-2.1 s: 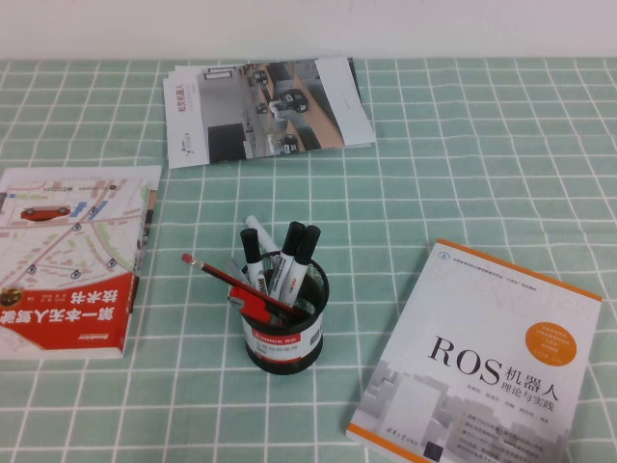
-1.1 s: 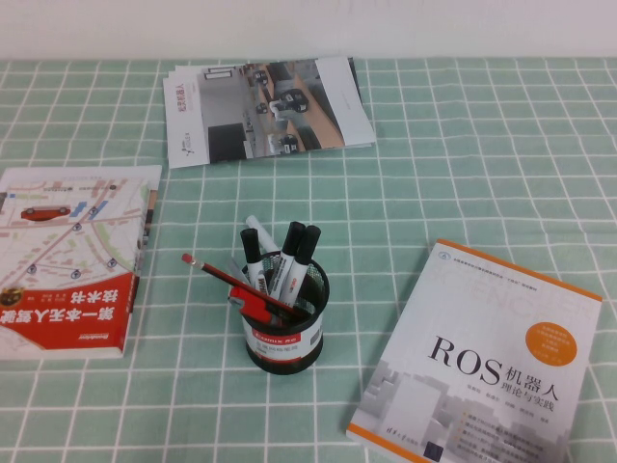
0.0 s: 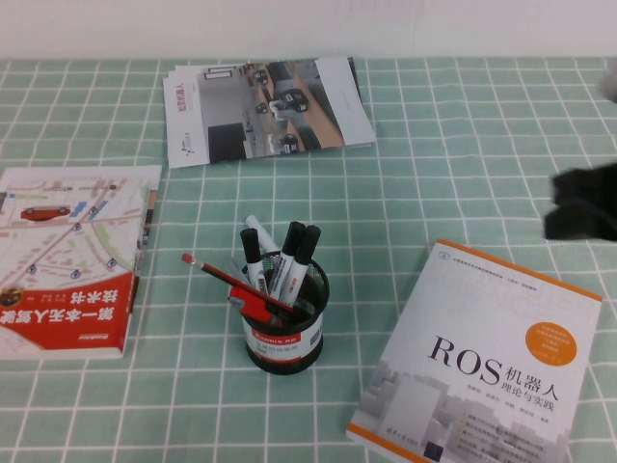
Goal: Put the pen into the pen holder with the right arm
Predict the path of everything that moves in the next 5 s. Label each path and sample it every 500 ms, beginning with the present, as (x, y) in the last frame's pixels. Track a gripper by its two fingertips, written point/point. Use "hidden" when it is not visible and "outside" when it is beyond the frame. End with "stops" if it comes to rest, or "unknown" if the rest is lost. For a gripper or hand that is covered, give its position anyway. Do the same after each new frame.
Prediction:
white marker pen: (279, 259) (279, 259) (279, 259) (279, 259) (279, 259) (279, 259) (284, 259) (294, 243) (316, 200) (363, 147) (387, 177)
robot's right gripper: (548, 224)/(548, 224) (392, 187)/(392, 187) (301, 192)/(312, 188) (261, 225)/(286, 214) (255, 231)/(278, 217) (264, 248)/(286, 234) (271, 250)/(290, 237) (282, 250)/(290, 244) (292, 133)/(302, 127) (338, 114)/(350, 107) (390, 156)/(403, 149)

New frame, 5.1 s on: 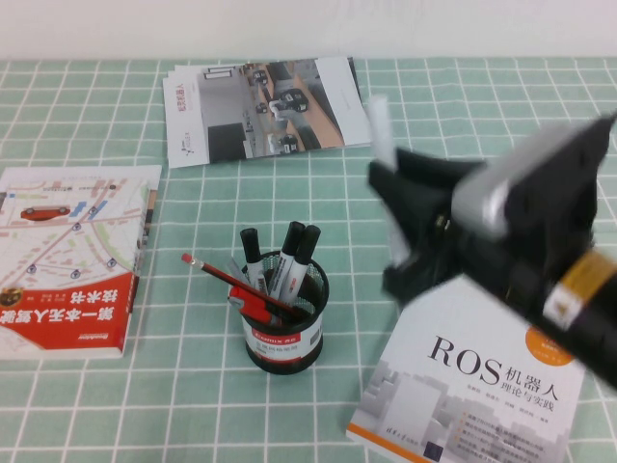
white marker pen: (390, 187) (349, 207) (308, 226) (267, 246) (265, 277) (281, 308) (294, 316) stops
robot's right gripper: (375, 171)/(389, 163) (295, 250)/(306, 238) (251, 242)/(261, 230) (253, 233)/(264, 222) (254, 240)/(267, 227) (270, 239)/(300, 211) (380, 264)/(381, 263) (518, 382)/(518, 382) (595, 363)/(595, 363) outside outside

